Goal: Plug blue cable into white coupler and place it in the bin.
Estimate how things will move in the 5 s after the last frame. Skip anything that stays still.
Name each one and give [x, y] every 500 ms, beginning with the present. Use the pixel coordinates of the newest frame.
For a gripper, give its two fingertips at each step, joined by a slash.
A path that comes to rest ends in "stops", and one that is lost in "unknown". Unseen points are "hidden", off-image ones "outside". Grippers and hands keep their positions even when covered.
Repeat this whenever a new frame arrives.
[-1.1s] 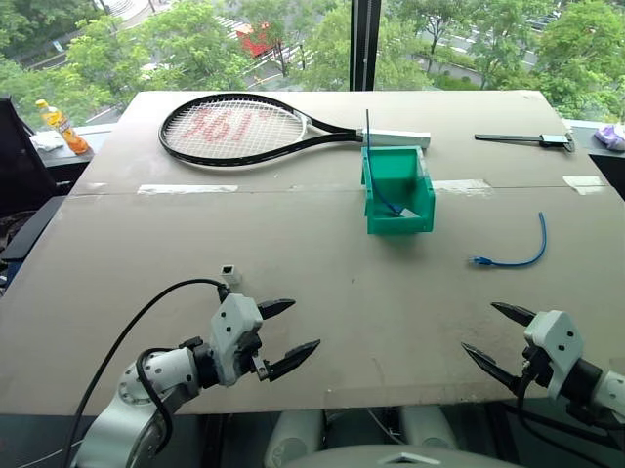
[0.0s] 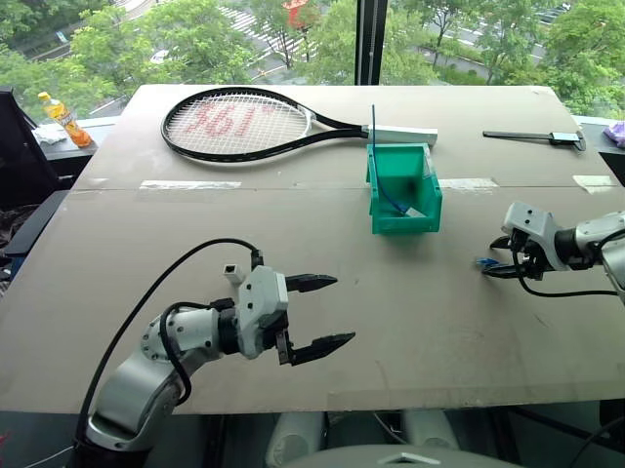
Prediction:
blue ethernet cable: [531, 257] [495, 264] [449, 273] [422, 277] [423, 271] [439, 250] [476, 203] [468, 202] [465, 198] [463, 191] [444, 196]
left gripper: [338, 280]/[355, 333] [333, 275]/[351, 325] [326, 271]/[343, 318] [332, 271]/[345, 310] [358, 279]/[364, 295] [381, 265]/[384, 274] [402, 227]/[405, 238] [399, 224]/[403, 235] [335, 223]/[349, 241] [230, 221]/[259, 250] [217, 244]/[232, 279]
right gripper: [489, 246]/[481, 272] [453, 252]/[451, 276] [413, 251]/[412, 289] [410, 254]/[404, 303] [460, 277]/[439, 324] [469, 271]/[440, 302] [434, 234]/[412, 238] [417, 220]/[409, 222] [414, 217]/[407, 219] [410, 214]/[403, 217] [396, 223]/[391, 225]

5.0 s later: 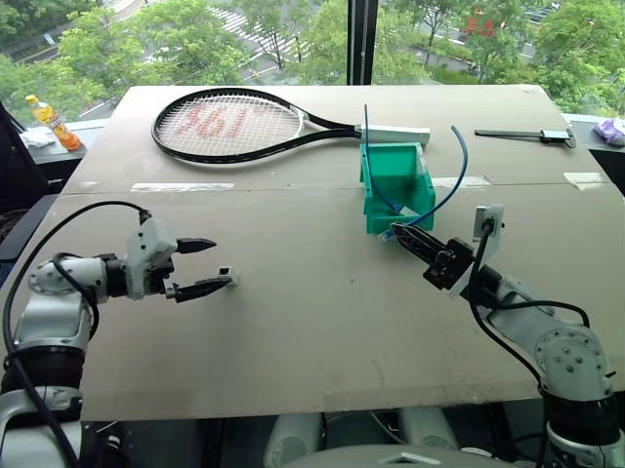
blue ethernet cable: [444, 196] [452, 205] [459, 199] [442, 177] [368, 186] [348, 190] [349, 201] [339, 208] [333, 203] [339, 104] [371, 128]
white coupler: [230, 275] [224, 271] [267, 261] [359, 249] [363, 261] [364, 261] [365, 262] [365, 262] [367, 258] [390, 182] [393, 187]
left gripper: [217, 244]/[232, 279] [236, 260]/[239, 279] [280, 259]/[283, 270] [368, 250]/[372, 260] [371, 261]/[374, 272] [372, 262]/[375, 274] [372, 263]/[375, 274] [372, 263]/[375, 275] [376, 259]/[380, 270] [401, 181]/[409, 191] [402, 176]/[411, 186]
right gripper: [396, 223]/[391, 225] [403, 230]/[397, 233] [411, 230]/[405, 234] [412, 230]/[407, 237] [377, 243]/[375, 252] [367, 242]/[364, 251] [368, 247]/[364, 255] [364, 250]/[361, 259] [386, 214]/[375, 252] [469, 248]/[442, 279] [500, 249]/[463, 272]

